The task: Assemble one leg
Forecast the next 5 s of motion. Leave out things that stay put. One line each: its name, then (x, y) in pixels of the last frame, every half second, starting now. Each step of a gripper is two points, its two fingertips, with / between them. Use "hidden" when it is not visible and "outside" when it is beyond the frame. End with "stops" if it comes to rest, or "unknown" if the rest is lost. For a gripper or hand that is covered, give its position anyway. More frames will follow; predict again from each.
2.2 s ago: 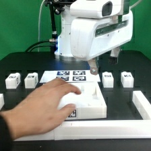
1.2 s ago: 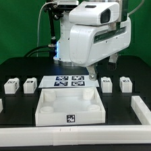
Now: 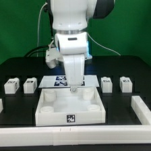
white square tabletop: (70, 106) (70, 106) (71, 107) (72, 109) (80, 111) (93, 114) (105, 114) (106, 114) stops
robot gripper: (74, 92)/(75, 81) (71, 97)/(73, 87) (70, 97)/(71, 91) (70, 96)/(71, 93) (77, 98)/(77, 95) (90, 102)/(90, 99) (101, 103)/(101, 98) (101, 105)/(100, 96) (101, 107)/(100, 95) (100, 98)/(101, 86) (109, 83)/(120, 73)

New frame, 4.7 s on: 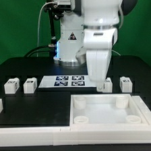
white table leg with tags: (126, 85) (126, 85) (126, 85) (126, 85) (126, 85) (126, 85) (126, 85) (126, 85) (127, 85) (127, 80) (126, 69)
robot gripper: (100, 92)/(102, 80) (115, 78)/(133, 68) (113, 76)/(141, 70) (113, 76)/(143, 72) (114, 76)/(145, 74) (115, 79)/(144, 78) (118, 82)/(147, 81) (118, 85)/(147, 85) (120, 86)/(142, 86) (121, 82)/(134, 81) (120, 69)/(134, 68)

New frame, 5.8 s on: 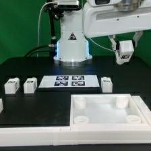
white table leg with tags: (125, 52) (129, 63) (136, 67) (138, 79) (137, 95) (135, 100) (135, 103) (135, 103) stops
robot gripper: (117, 50)/(134, 46) (119, 57)/(139, 52) (123, 59)/(145, 53) (125, 72)/(148, 66) (125, 87)/(147, 81) (123, 92)/(145, 87) (121, 96)/(145, 90) (119, 96)/(148, 91) (117, 97)/(150, 91) (116, 95)/(150, 88) (116, 89)/(150, 82)

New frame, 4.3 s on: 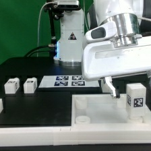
white table leg with tags: (136, 104) (136, 104) (136, 104) (136, 104) (136, 104) (134, 104) (134, 104) (138, 104) (139, 104) (139, 104) (138, 104)
robot gripper: (116, 98)/(150, 91) (116, 90)/(150, 83) (117, 92)/(150, 85) (119, 96)/(150, 90) (121, 99)/(150, 94) (122, 96)/(143, 97) (125, 94)/(138, 100) (134, 95)/(140, 102) (128, 94)/(146, 103) (120, 96)/(150, 98) (122, 99)/(150, 97)

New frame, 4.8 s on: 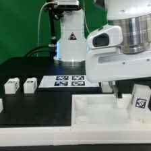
white table leg with tags: (139, 104) (136, 104) (136, 104) (135, 105) (136, 105) (136, 105) (136, 105) (135, 105) (135, 105) (137, 106) (137, 106)
robot gripper: (120, 99)/(150, 96) (125, 99)/(149, 98) (129, 96)/(146, 101) (130, 96)/(143, 104) (123, 95)/(149, 101) (120, 99)/(150, 98) (120, 102)/(150, 97) (125, 98)/(146, 102) (128, 97)/(142, 104) (122, 97)/(149, 104) (117, 102)/(150, 98)

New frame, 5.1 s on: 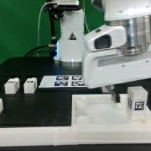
robot gripper: (117, 103)/(150, 96) (123, 101)/(148, 99) (129, 100)/(146, 103) (134, 98)/(143, 106) (127, 99)/(147, 105) (120, 100)/(150, 104) (121, 100)/(149, 103) (123, 100)/(145, 103) (130, 98)/(139, 107) (133, 99)/(138, 107) (126, 99)/(145, 105)

